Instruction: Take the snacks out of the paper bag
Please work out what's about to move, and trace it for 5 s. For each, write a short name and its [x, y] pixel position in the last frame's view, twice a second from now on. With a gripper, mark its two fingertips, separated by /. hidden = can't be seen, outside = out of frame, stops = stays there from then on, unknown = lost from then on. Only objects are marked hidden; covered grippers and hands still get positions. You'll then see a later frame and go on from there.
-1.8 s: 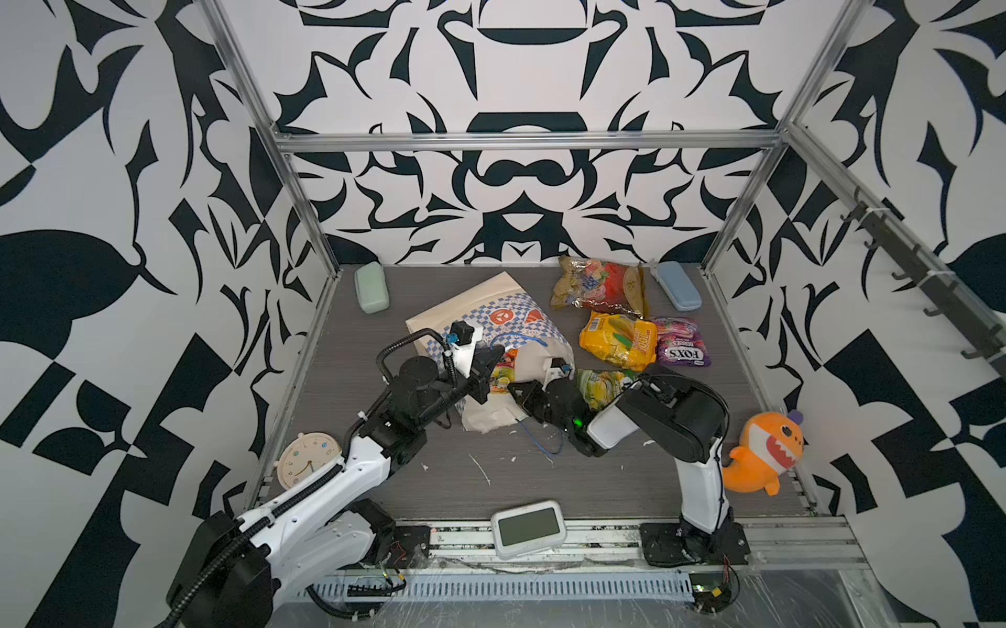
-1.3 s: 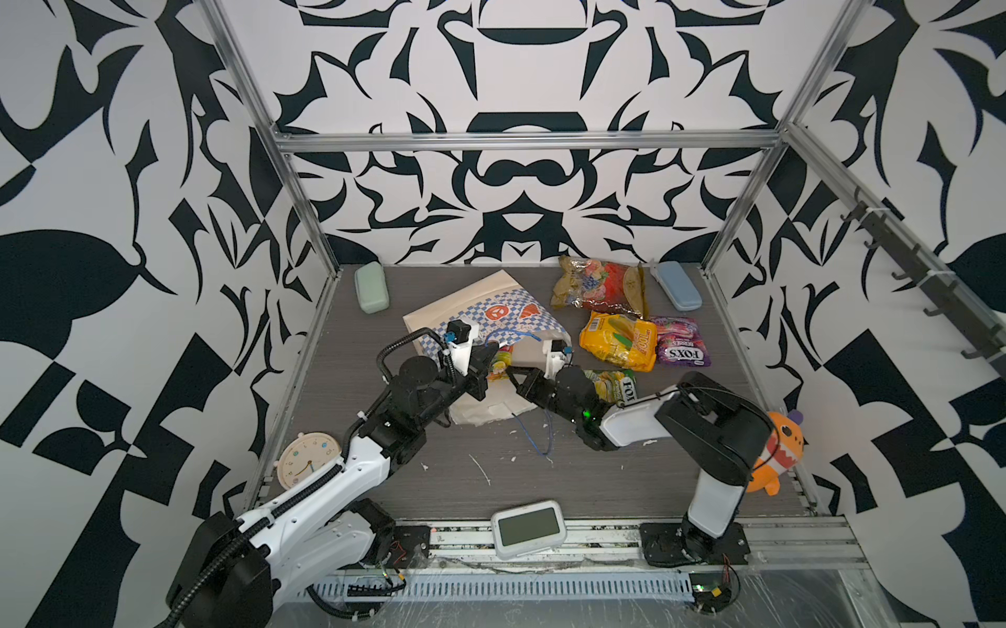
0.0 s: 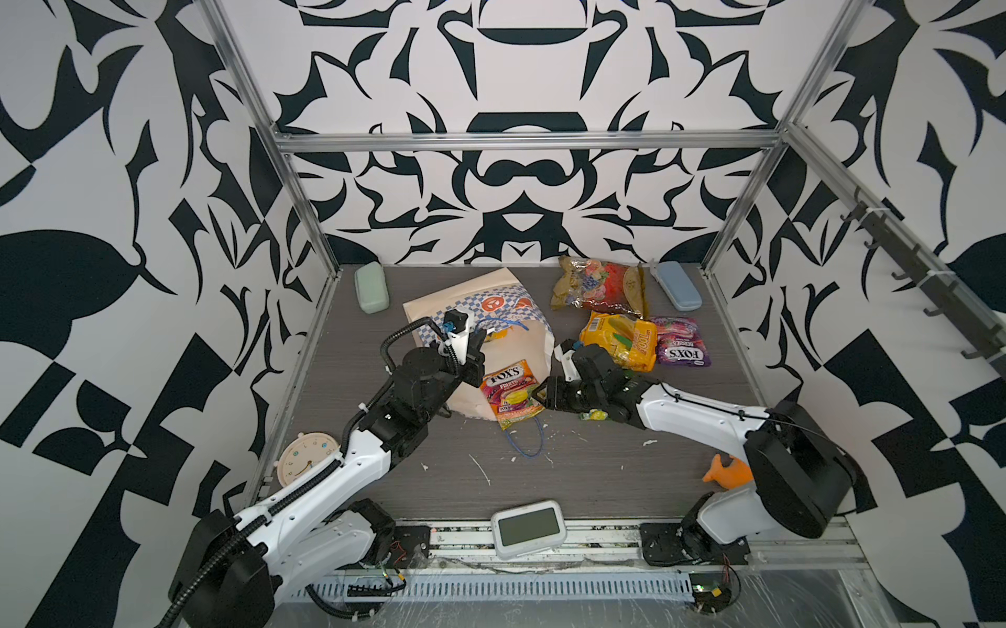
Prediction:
orange-pink Fox's candy packet: [514, 394] [514, 394] [505, 389] [494, 388] [485, 380] [495, 378] [531, 371] [574, 354] [575, 334] [568, 321] [549, 318]
robot's right gripper: [533, 395]/[547, 398] [540, 401]/[556, 405] [527, 399]/[535, 401] [513, 392]/[523, 396] [504, 387]/[506, 388] [509, 376]/[509, 376] [537, 363]/[537, 363] [593, 329]/[593, 329] [601, 298]/[601, 298] [555, 293]/[555, 293] [546, 298]/[546, 298]

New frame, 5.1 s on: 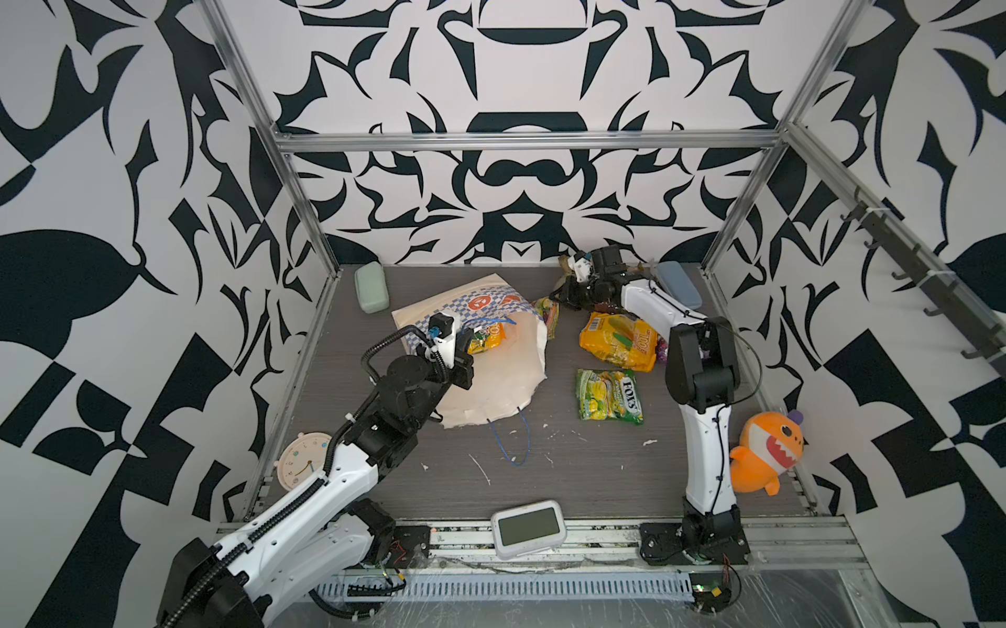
robot's right gripper: [550, 300]/[550, 300] [561, 295]/[573, 296] [506, 386]/[515, 379] [463, 345]/[486, 335] [482, 320]/[505, 316] [471, 324]/[471, 324] [477, 339]/[477, 339] [471, 350]/[482, 349] [471, 338]/[496, 333] [451, 339]/[472, 333] [453, 345]/[455, 345]

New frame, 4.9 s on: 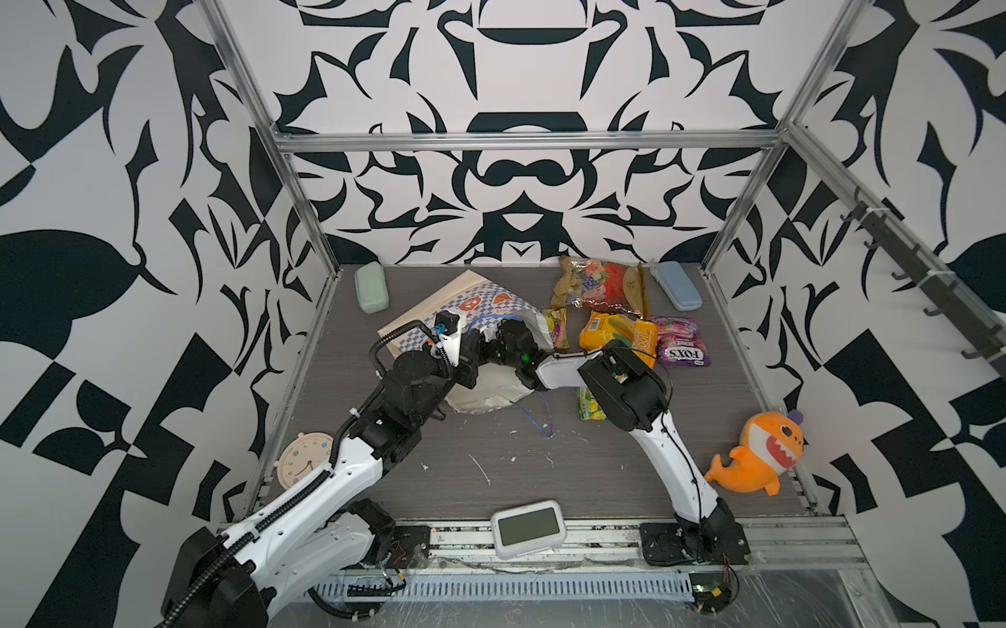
blue checkered paper bag: [472, 339] [464, 339] [460, 331] [453, 322] [429, 305] [421, 307] [426, 305] stops
yellow snack packet: hidden [473, 334] [506, 335] [542, 333] [585, 319] [559, 359] [538, 369] stops
robot's left gripper: [478, 332]/[478, 332] [472, 330]/[473, 330] [458, 308]/[458, 308] [425, 274]/[426, 274] [403, 272]/[403, 272] [401, 276]/[401, 276] [408, 280]/[408, 280] [398, 280]/[407, 275] [368, 271]/[407, 258] [320, 282]/[365, 269] [320, 361]/[357, 340]
robot's right gripper: [453, 344]/[454, 344] [463, 339]/[464, 339] [496, 348]/[497, 348] [569, 331]/[569, 331] [600, 319]/[601, 319] [573, 358]/[573, 358] [551, 369]/[551, 369] [544, 362]/[553, 366] [549, 347]/[577, 353] [567, 330]/[599, 332] [625, 344]/[667, 347]

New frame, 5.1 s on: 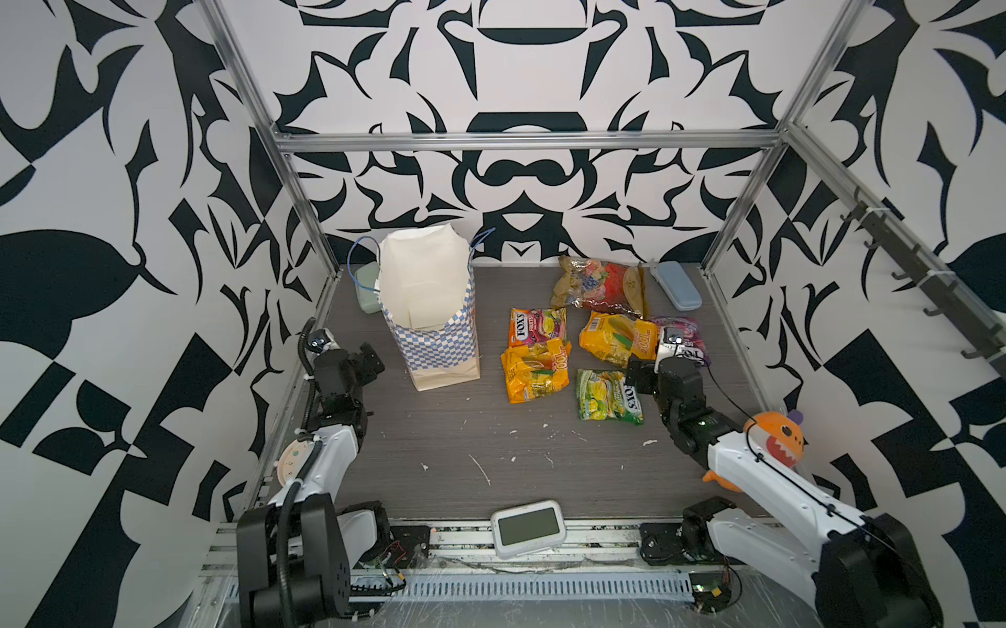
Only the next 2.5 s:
robot's left gripper: [329, 364]/[365, 345] [341, 346]/[379, 336] [343, 345]/[383, 336] [360, 374]/[397, 366] [361, 356]/[399, 349] [362, 357]/[400, 350]

